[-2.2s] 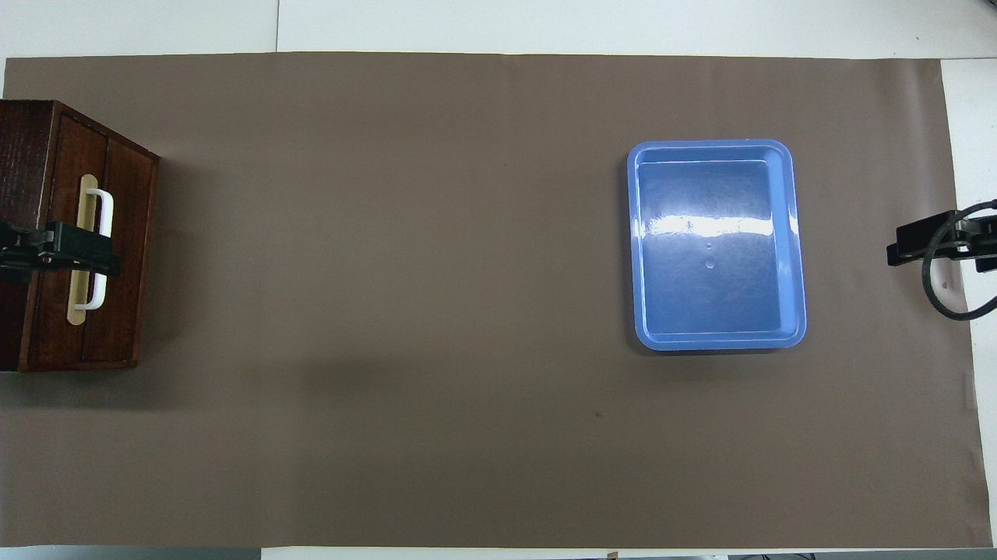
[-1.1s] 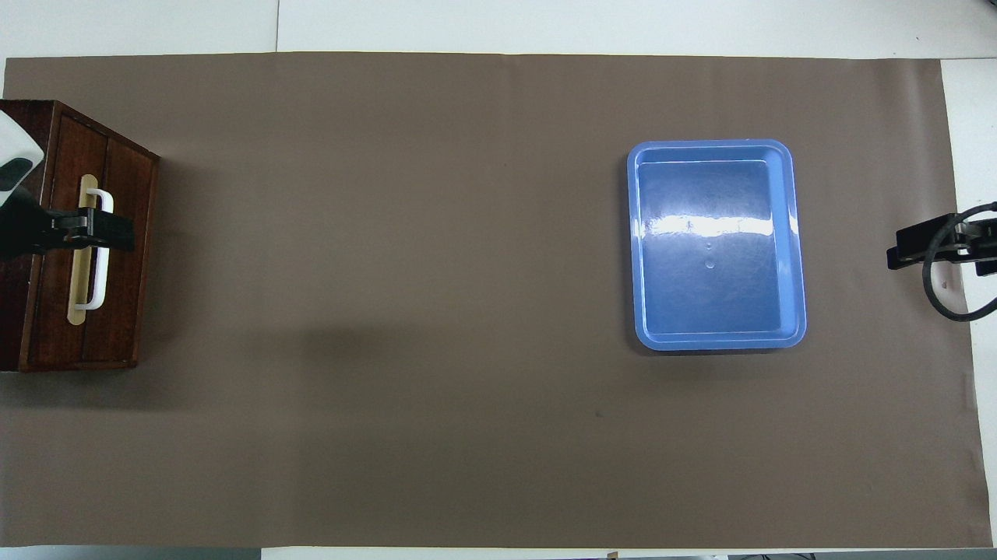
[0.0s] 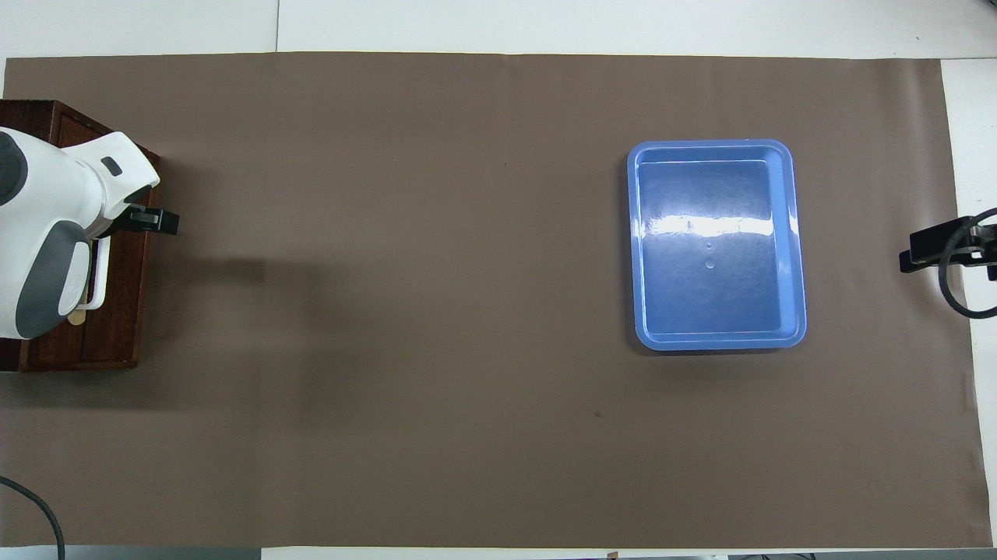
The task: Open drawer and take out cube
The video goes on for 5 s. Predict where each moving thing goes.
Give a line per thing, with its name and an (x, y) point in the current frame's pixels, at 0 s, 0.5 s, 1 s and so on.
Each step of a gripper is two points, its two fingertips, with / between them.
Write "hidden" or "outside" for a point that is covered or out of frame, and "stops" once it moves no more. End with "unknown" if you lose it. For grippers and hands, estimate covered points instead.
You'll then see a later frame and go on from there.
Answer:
wooden drawer with white handle: (65, 244) (73, 244) (87, 243) (107, 243) (118, 243) stops
robot's left gripper: (156, 222)/(84, 211) (169, 233)/(100, 222) (234, 226)/(167, 219) (266, 230)/(201, 223) (271, 230)/(205, 223) (215, 195)/(141, 210) (123, 173)/(74, 229) (111, 195)/(91, 260) (111, 215)/(103, 279) (115, 220)/(114, 271) (111, 246)/(111, 246)
robot's right gripper: (990, 270)/(907, 262) (989, 270)/(907, 263) (988, 271)/(906, 263) (987, 272)/(905, 265) (988, 273)/(906, 266) (989, 273)/(906, 266) (989, 273)/(907, 266) (994, 273)/(911, 262) (928, 262)/(855, 220) (789, 224)/(739, 168) (709, 238)/(676, 172)

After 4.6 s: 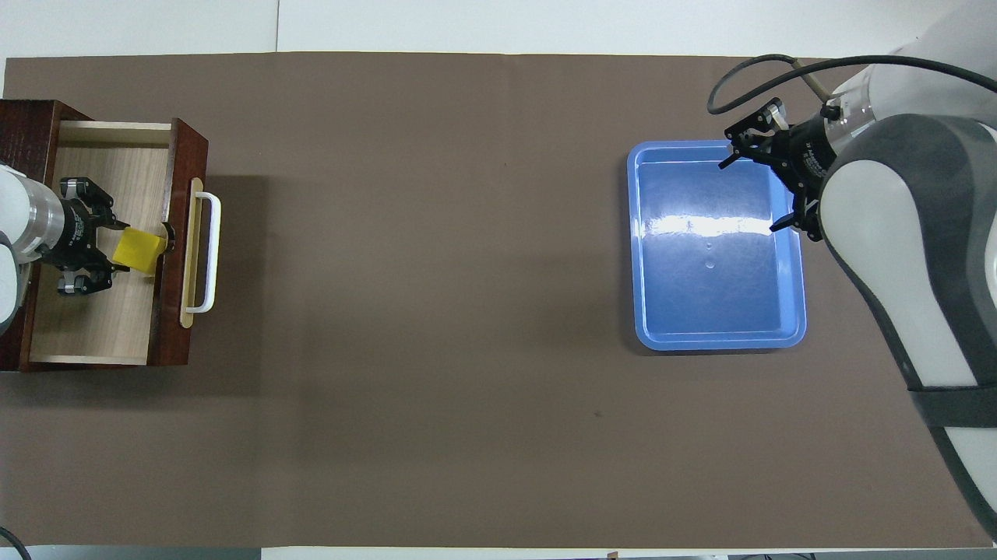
yellow cube: (139, 250) (142, 243) (145, 237) (148, 232) (148, 232) (148, 231) (145, 227) (128, 211) (188, 218) (327, 235) (363, 244)
robot's left gripper: (117, 225)/(117, 266) (116, 245)/(116, 247) (116, 213)/(115, 267) (109, 187)/(116, 253) (136, 190)/(141, 254) (134, 195)/(138, 251) (139, 205)/(142, 242) (107, 188)/(107, 228) (179, 199)/(176, 242) (318, 218)/(325, 259) (347, 228)/(354, 268)
robot's right gripper: (776, 221)/(728, 164) (701, 241)/(672, 174) (657, 251)/(635, 184) (617, 253)/(597, 186) (586, 265)/(566, 201) (546, 261)/(536, 199) (525, 242)/(520, 177) (511, 238)/(508, 175) (506, 236)/(500, 172) stops

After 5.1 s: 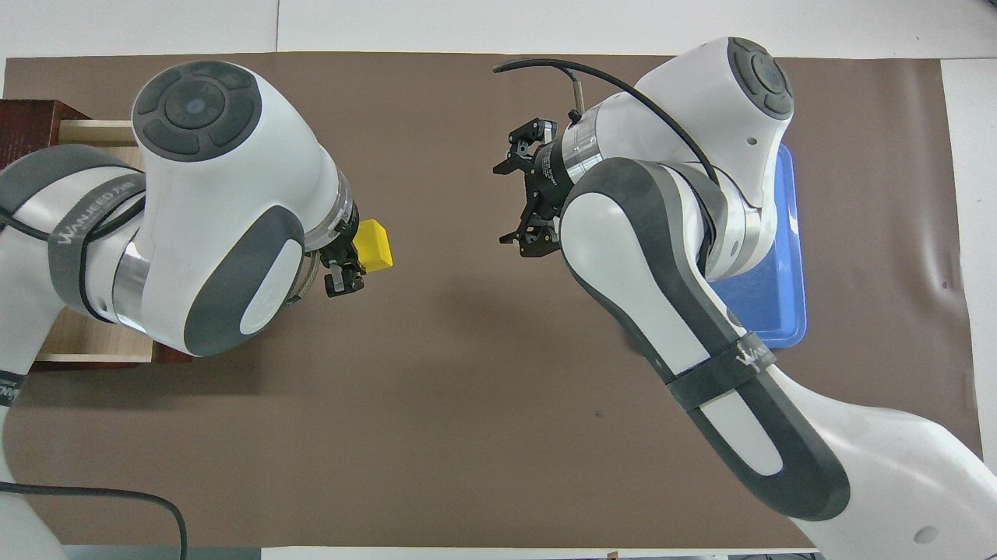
yellow cube: (368, 246) (371, 243) (383, 241) (392, 243) (397, 244) (397, 244) (397, 244) (395, 243) (392, 242) stops
robot's left gripper: (347, 228)/(355, 267) (349, 224)/(358, 263) (362, 223)/(370, 262) (376, 226)/(383, 266) stops
robot's right gripper: (505, 236)/(499, 172) (497, 254)/(487, 192) (471, 245)/(456, 185) (441, 264)/(427, 205) (442, 262)/(428, 204) (447, 267)/(432, 210) (432, 251)/(418, 191) (416, 251)/(404, 189) (409, 256)/(397, 196) (392, 269)/(380, 209) (394, 269)/(382, 210)

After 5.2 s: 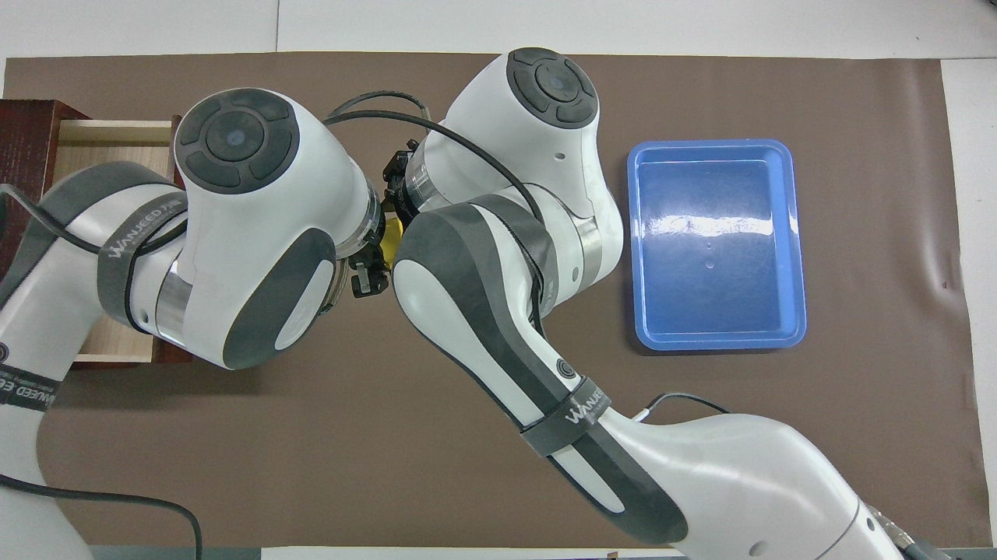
wooden drawer with white handle: (120, 241) (120, 241) (120, 241) (120, 241) (120, 241) (120, 241) (114, 242) (103, 242) (80, 244) (65, 244) (65, 244)
yellow cube: (389, 238) (389, 238) (386, 237) (382, 236) (392, 226) (488, 188) (605, 166) (675, 178) (702, 200) (701, 221) (698, 224)
robot's left gripper: (371, 225)/(379, 264) (371, 225)/(379, 264) (368, 222)/(375, 261) (363, 212)/(374, 269) (309, 195)/(321, 261) (249, 198)/(254, 262) (190, 195)/(189, 259) (164, 199)/(157, 263) (100, 200)/(88, 264) (68, 204)/(53, 269) (71, 214)/(37, 277)
robot's right gripper: (397, 269)/(386, 210) (397, 264)/(387, 212) (393, 259)/(386, 219) (389, 255)/(382, 215) (393, 253)/(386, 214) (497, 194)/(491, 156) (629, 170)/(628, 135) (681, 188)/(683, 156) (704, 217)/(706, 187) (703, 244)/(702, 213) (699, 240)/(699, 209)

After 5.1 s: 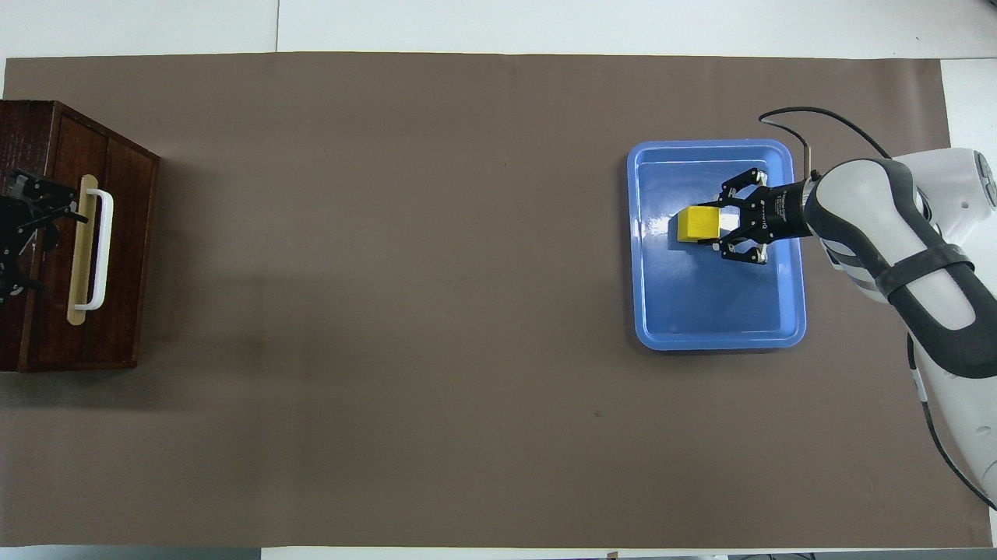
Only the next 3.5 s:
robot's left gripper: (73, 217)/(33, 279) (125, 254)/(50, 291) (142, 272)/(59, 293) (149, 283)/(65, 300) (147, 284)/(63, 298) (142, 284)/(58, 297) (141, 265)/(58, 276) (142, 260)/(59, 269)
robot's right gripper: (698, 240)/(699, 209) (691, 246)/(691, 210) (693, 249)/(692, 201) (740, 251)/(724, 189) (861, 266)/(813, 202) (965, 272)/(881, 256) (959, 282)/(873, 277) (962, 281)/(877, 284)

